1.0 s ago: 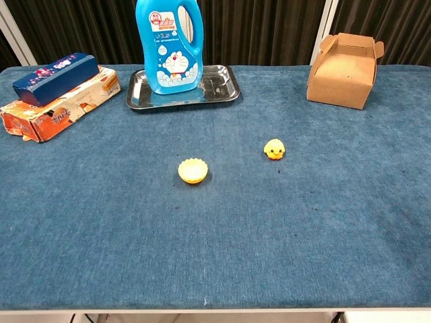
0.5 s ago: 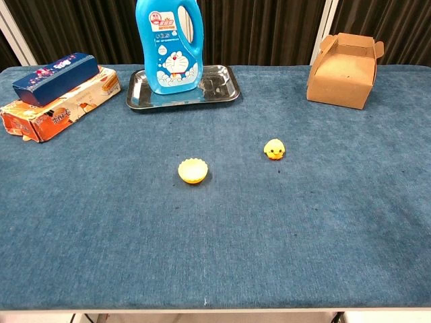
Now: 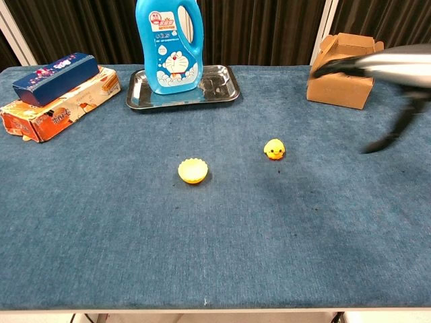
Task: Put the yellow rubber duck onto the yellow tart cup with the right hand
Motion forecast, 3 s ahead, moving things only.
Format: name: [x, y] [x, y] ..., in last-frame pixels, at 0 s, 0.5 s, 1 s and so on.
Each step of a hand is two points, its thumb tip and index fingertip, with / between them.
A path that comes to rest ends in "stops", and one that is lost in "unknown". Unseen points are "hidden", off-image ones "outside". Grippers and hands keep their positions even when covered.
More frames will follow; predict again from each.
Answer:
yellow rubber duck: [274, 149] [274, 149] [272, 148] [224, 131] [195, 159] [194, 165] [193, 168]
right robot hand: [364, 151]/[314, 75] [287, 158]/[263, 131] [278, 157]/[268, 141] [230, 141]/[218, 123] [203, 170]/[189, 153] [212, 153]/[180, 116] outside

